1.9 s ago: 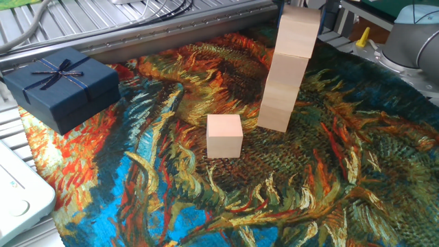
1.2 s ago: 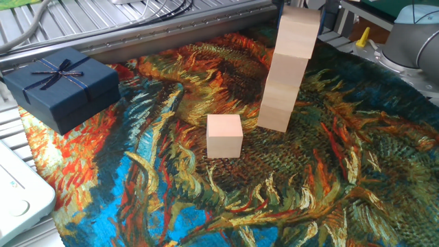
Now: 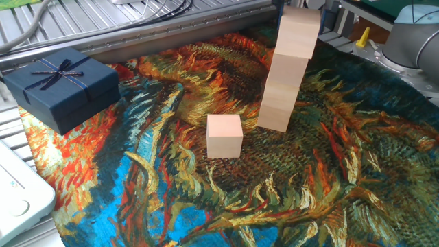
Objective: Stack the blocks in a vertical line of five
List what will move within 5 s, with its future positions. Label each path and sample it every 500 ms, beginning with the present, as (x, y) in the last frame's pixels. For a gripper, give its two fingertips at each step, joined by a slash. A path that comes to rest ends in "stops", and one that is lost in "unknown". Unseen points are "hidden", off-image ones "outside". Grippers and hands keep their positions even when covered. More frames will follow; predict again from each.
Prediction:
robot gripper: (278, 28)/(320, 34) (276, 26)/(323, 32) (273, 24)/(327, 30) (272, 16)/(331, 24) (273, 15)/(337, 24) (275, 19)/(341, 28) (279, 26)/(344, 34) (282, 32)/(346, 39) stops

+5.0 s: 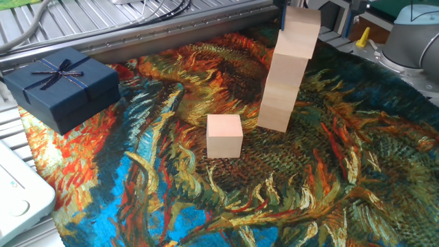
robot gripper: (282, 30)/(344, 38) (280, 29)/(343, 37) (281, 28)/(344, 37) (283, 29)/(345, 37) (278, 23)/(340, 29) (277, 6)/(339, 11) outside outside outside outside outside

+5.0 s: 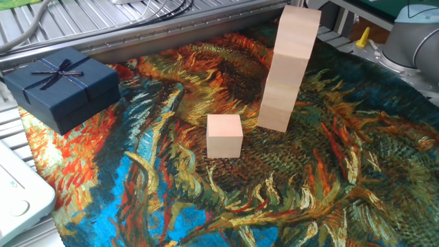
robot gripper: outside outside outside outside (233, 14)/(289, 21) (221, 16)/(276, 22) (210, 17)/(263, 24) (205, 21)/(258, 27) (209, 26)/(263, 30) (212, 31)/(267, 33) (212, 29)/(267, 31)

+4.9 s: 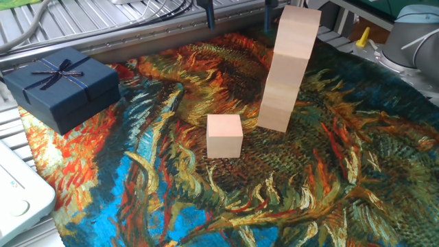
robot gripper: (212, 29)/(267, 32) (214, 30)/(269, 30) (216, 31)/(270, 31) (217, 32)/(272, 31) (218, 33)/(274, 32) (220, 35)/(275, 33) (216, 34)/(271, 34) (208, 27)/(262, 30) (201, 15)/(254, 24) (196, 4)/(246, 18) (189, 0)/(237, 18)

